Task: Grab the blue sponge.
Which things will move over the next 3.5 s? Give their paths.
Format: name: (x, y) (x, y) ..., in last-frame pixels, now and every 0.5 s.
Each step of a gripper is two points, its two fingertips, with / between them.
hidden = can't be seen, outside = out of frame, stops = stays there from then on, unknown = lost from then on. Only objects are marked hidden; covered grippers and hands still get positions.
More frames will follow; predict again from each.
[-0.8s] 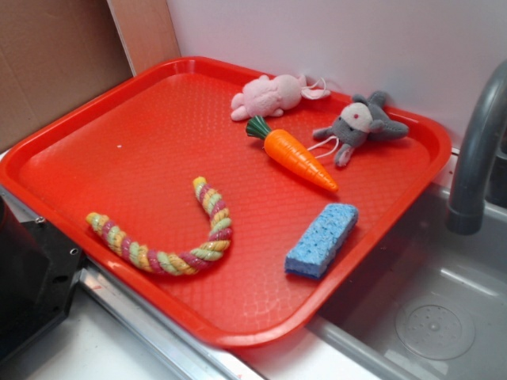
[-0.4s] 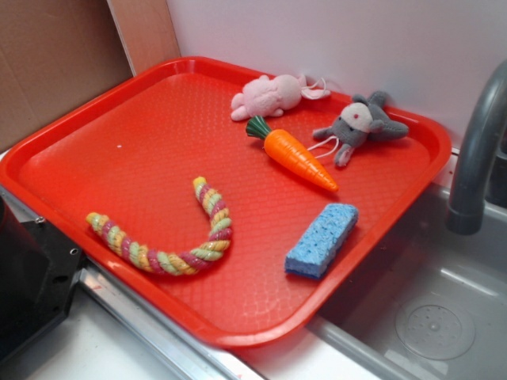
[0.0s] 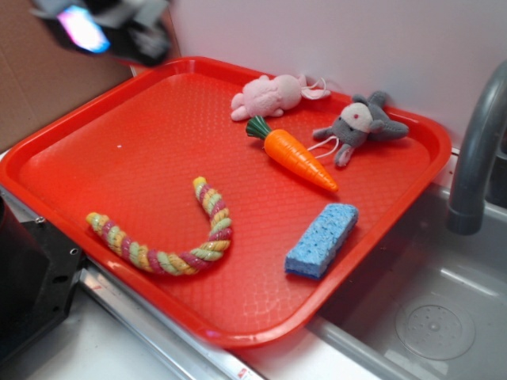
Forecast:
blue sponge: (322, 241) (322, 241) (322, 242) (328, 239) (334, 234) (333, 229) (251, 159) (107, 32)
robot's right gripper: (110, 37)/(158, 44) (270, 149)/(328, 169) (290, 207)/(345, 236) (307, 219)/(364, 248) (320, 227)/(367, 253) (328, 230)/(353, 246) (263, 185)/(283, 205) (107, 8)/(128, 18)

